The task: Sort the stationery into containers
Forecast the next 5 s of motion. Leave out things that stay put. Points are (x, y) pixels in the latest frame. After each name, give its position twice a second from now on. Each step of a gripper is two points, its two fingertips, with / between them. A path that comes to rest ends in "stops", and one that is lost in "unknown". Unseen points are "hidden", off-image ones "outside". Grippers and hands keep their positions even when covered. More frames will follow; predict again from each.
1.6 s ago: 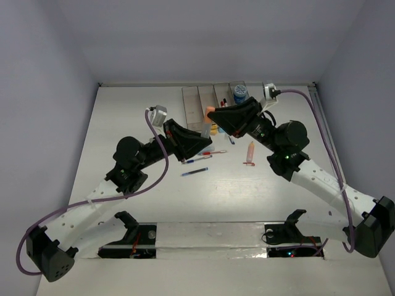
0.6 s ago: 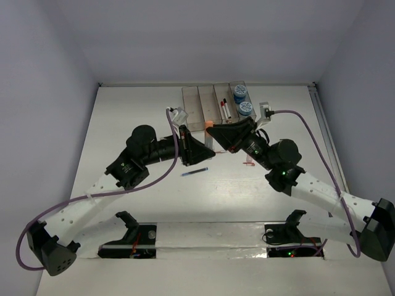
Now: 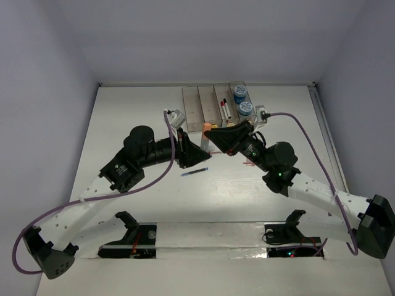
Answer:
grey highlighter with orange cap: (206, 139) (199, 132) (193, 124) (189, 119) (194, 124) (195, 126) (194, 116) (194, 98) (191, 103) (189, 113) (190, 113)
robot's left gripper: (207, 150)/(208, 151) (193, 111)/(194, 112) (177, 94)/(178, 95) (196, 134)/(196, 135) (201, 139)/(202, 140) (201, 140)/(202, 141) (190, 131)/(202, 142) (153, 129)/(174, 136) (150, 133)/(173, 138) stops
robot's right gripper: (204, 135)/(204, 134) (196, 160)/(196, 160) (202, 161)/(202, 161) (201, 138)/(204, 121) (191, 136)/(193, 124) (190, 129)/(192, 120) (188, 115)/(190, 113) (189, 95)/(191, 94) (187, 100)/(191, 100) (193, 101)/(202, 99) (248, 143)/(254, 143)

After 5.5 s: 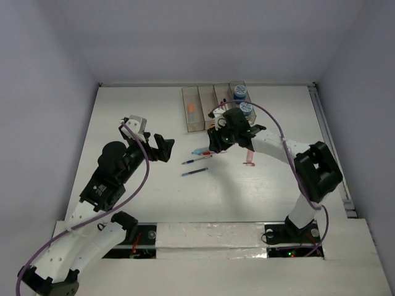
light blue highlighter: (203, 150) (203, 150) (201, 146) (200, 145) (200, 143) (195, 139) (192, 130) (189, 123) (186, 124) (185, 125) (173, 117)
robot's left gripper: (151, 133)/(173, 139) (149, 132)/(171, 138) (149, 132)/(171, 138) (149, 132)/(171, 138) (149, 132)/(171, 137) (156, 133)/(175, 138) (174, 138)/(181, 139) (187, 136)/(191, 136) (189, 132)/(193, 132) (189, 133)/(190, 133) (179, 130)/(180, 130)
robot's right gripper: (211, 148)/(217, 144) (206, 147)/(213, 140) (206, 151)/(213, 141) (200, 151)/(208, 138) (198, 147)/(202, 140) (192, 142)/(195, 139) (189, 116)/(192, 115) (187, 121)/(190, 120) (185, 124)/(188, 123) (184, 127)/(191, 124) (209, 124)/(211, 124)

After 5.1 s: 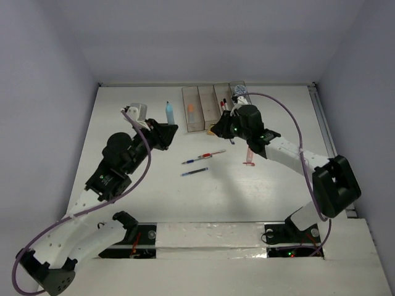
light blue highlighter: (170, 115) (159, 118) (160, 120) (164, 121) (165, 121) (164, 120) (163, 120) (161, 120) (157, 119) (154, 118) (154, 118)
robot's left gripper: (174, 124)/(176, 125) (164, 127)/(166, 127) (165, 129)/(167, 129) (168, 130)/(170, 130) (169, 130)/(171, 131) (167, 128)/(168, 129) (167, 128)/(168, 129) (166, 128)/(168, 129) (160, 126)/(162, 127) stops
robot's right gripper: (211, 128)/(214, 128) (221, 134)/(232, 135) (220, 129)/(232, 129) (221, 127)/(230, 127) (223, 127)/(232, 127) (181, 137)/(190, 136) (181, 143)/(191, 144) (178, 146)/(192, 142) (174, 144)/(180, 132) (180, 156)/(185, 144) (183, 152)/(186, 144)

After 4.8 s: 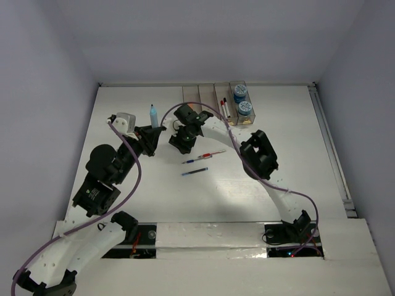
light blue highlighter: (154, 118) (154, 118) (157, 118) (162, 120) (164, 120) (165, 120) (164, 119) (161, 121) (162, 127) (169, 137) (175, 134)
light blue highlighter cap: hidden hidden hidden (190, 73) (176, 89) (166, 98) (163, 102) (161, 107) (163, 114) (172, 126) (178, 125)
robot's left gripper: (159, 126)/(161, 126) (159, 125)/(161, 126) (162, 126)/(163, 127) (165, 128)/(166, 128) (166, 128)/(168, 129) (167, 128)/(169, 129) (164, 127)/(166, 128) (162, 129)/(164, 130) (162, 135)/(163, 136) (168, 146)/(170, 146) (173, 144)/(175, 144)
robot's right gripper: (182, 153)/(185, 145) (182, 147)/(183, 146) (179, 138)/(182, 135) (186, 75)/(190, 74) (171, 93)/(174, 92) (164, 99)/(166, 98) (159, 103)/(162, 102) (157, 110)/(160, 108) (158, 118)/(161, 117) (169, 131)/(172, 131) (174, 129)/(177, 128)

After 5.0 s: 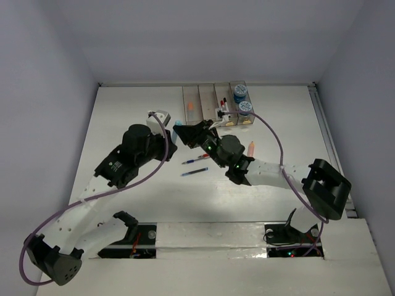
light blue highlighter: (175, 134) (191, 112) (186, 101) (194, 112) (197, 113) stops
light blue highlighter cap: (178, 125) (194, 97) (185, 89) hidden (196, 105) stops
peach highlighter: (250, 152) (250, 152) (250, 152) (250, 152) (250, 152) (250, 152) (250, 152) (250, 149) (220, 136) (188, 129) (177, 129)
robot's left gripper: (173, 144)/(175, 144) (146, 124)/(164, 128) (142, 134)/(164, 137) (139, 133)/(162, 137) (140, 133)/(163, 138) (141, 134)/(164, 139) (146, 134)/(168, 141) (156, 137)/(173, 144) (172, 143)/(184, 150) (173, 143)/(183, 147) (173, 141)/(179, 143)
robot's right gripper: (174, 129)/(177, 129) (190, 98)/(194, 98) (184, 88)/(188, 88) (186, 97)/(196, 96) (206, 97)/(215, 96) (254, 138)/(269, 143) (248, 149)/(260, 151) (250, 147)/(254, 148) (233, 123)/(238, 123) (182, 125)/(187, 124) (172, 127)/(177, 126)

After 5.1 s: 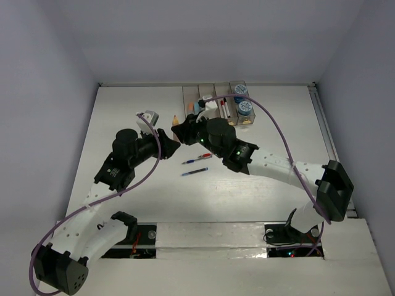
peach highlighter: (176, 129) (172, 133) (168, 131) (164, 129) (164, 130) (165, 131) (167, 132) (166, 132) (164, 131) (156, 129) (152, 129)
yellow-orange highlighter cap: hidden hidden hidden (212, 132) hidden hidden hidden hidden hidden (194, 147) (194, 147)
robot's left gripper: (174, 141)/(178, 142) (174, 141)/(177, 142) (171, 139)/(173, 140) (168, 137)/(169, 138) (168, 138)/(169, 138) (170, 140)/(171, 140) (171, 140)/(172, 141) (171, 140)/(172, 141) (169, 140)/(171, 140) (158, 136)/(160, 136) (158, 136)/(160, 136)
robot's right gripper: (172, 127)/(176, 126) (168, 131)/(173, 130) (167, 133)/(176, 130) (207, 123)/(210, 122) (210, 137)/(221, 134) (207, 132)/(220, 132) (210, 130)/(218, 130) (189, 147)/(199, 148) (185, 147)/(200, 143) (186, 146)/(194, 135) (189, 156)/(195, 144)

